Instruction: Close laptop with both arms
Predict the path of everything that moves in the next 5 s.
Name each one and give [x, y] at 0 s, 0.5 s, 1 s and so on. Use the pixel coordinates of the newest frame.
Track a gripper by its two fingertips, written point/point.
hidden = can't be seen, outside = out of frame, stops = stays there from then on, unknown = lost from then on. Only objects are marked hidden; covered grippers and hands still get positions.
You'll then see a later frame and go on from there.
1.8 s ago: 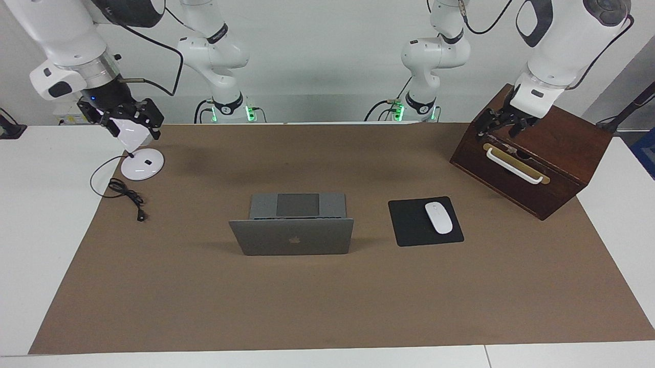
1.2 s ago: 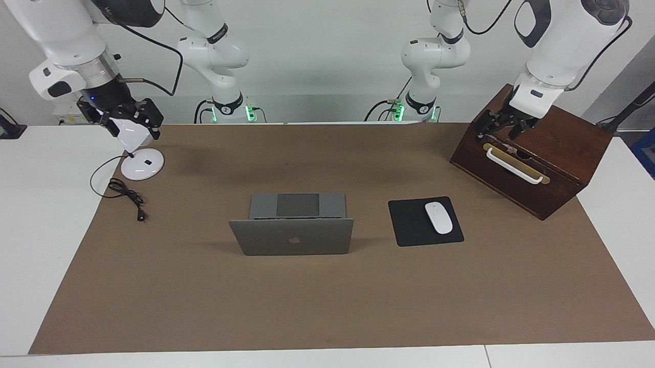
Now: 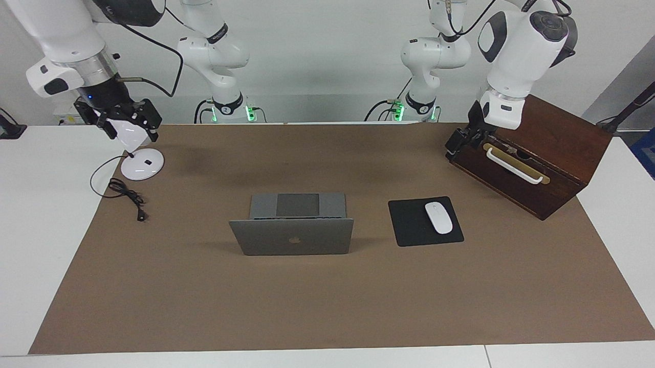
robot's left gripper: [451, 158]/[473, 147] [433, 159]/[444, 140] [412, 166]/[407, 144] [379, 171]/[376, 166] [360, 187]/[360, 186] [351, 194]/[351, 194] [343, 195]/[343, 195] [339, 195]/[338, 195] stops
robot's right gripper: [115, 137]/[154, 139] [111, 168]/[148, 171] [132, 207]/[156, 208] [180, 226]/[180, 226] [218, 226]/[219, 226] [241, 228]/[242, 228] [255, 249]/[256, 249] [277, 253]/[277, 253] [299, 240]/[300, 240] [305, 234]/[305, 234] [305, 227]/[305, 227]

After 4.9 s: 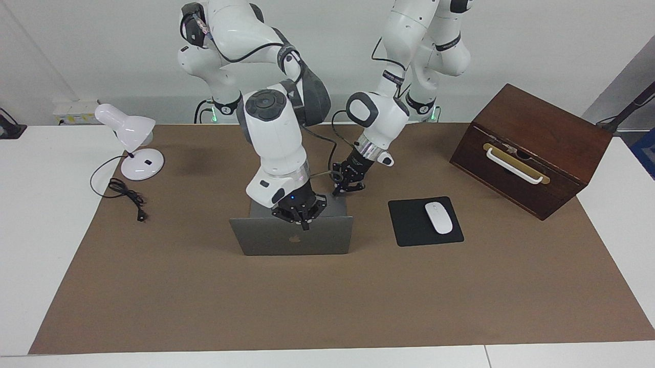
robot's right gripper: [305, 228]/[306, 228] [300, 222]/[300, 222] [289, 213]/[290, 213] [286, 210]/[286, 210] [285, 209]/[285, 209] [283, 208]/[283, 208] stops

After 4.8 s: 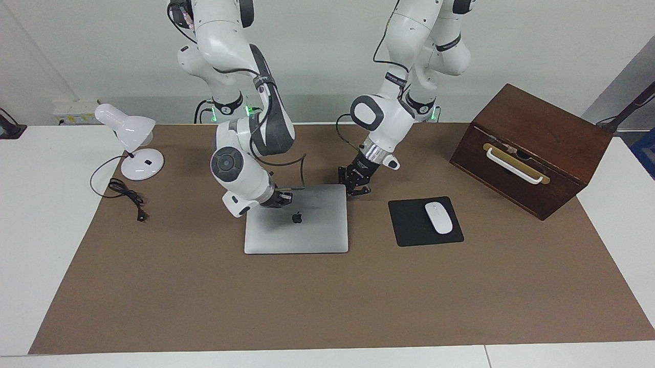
robot's left gripper: [340, 200]/[340, 200] [340, 200]/[340, 200] [340, 200]/[340, 200] [340, 200]/[340, 200] [340, 200]/[340, 200] [340, 200]/[340, 200] [346, 203]/[346, 203] [351, 206]/[350, 206] [360, 211]/[359, 211] [378, 221]/[378, 221] [408, 232]/[408, 232]
robot's right gripper: [279, 205]/[279, 205] [279, 205]/[279, 205] [279, 205]/[279, 205] [279, 204]/[279, 204] [279, 203]/[280, 203] [279, 201]/[280, 202] [279, 200]/[279, 200] [277, 198]/[277, 198] [261, 194]/[261, 194] [226, 189]/[226, 189] [190, 174]/[191, 174]

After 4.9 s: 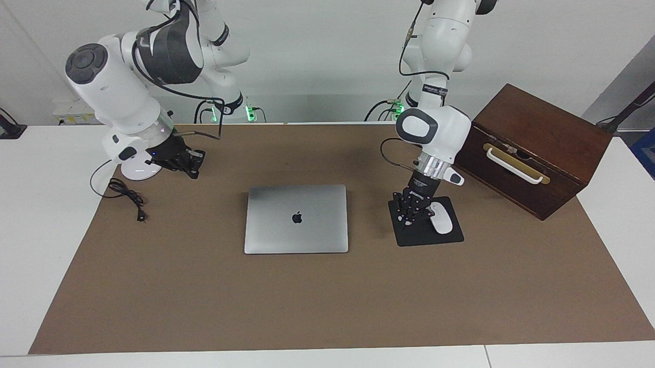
robot's left gripper: [402, 231]/[402, 230] [421, 237]/[421, 237] [422, 236]/[422, 236] [425, 225]/[425, 225] [446, 205]/[446, 205] [451, 170]/[451, 170] [465, 156]/[471, 155] [465, 160]/[490, 155] [466, 156]/[494, 151] [472, 136]/[504, 131] [474, 138]/[505, 133]
robot's right gripper: [196, 176]/[196, 176] [167, 162]/[167, 162] [138, 145]/[165, 145] [122, 130]/[160, 131] [119, 127]/[157, 128] [117, 126]/[155, 128] [116, 126]/[154, 128] [116, 126]/[155, 128] [119, 124]/[157, 125] stops

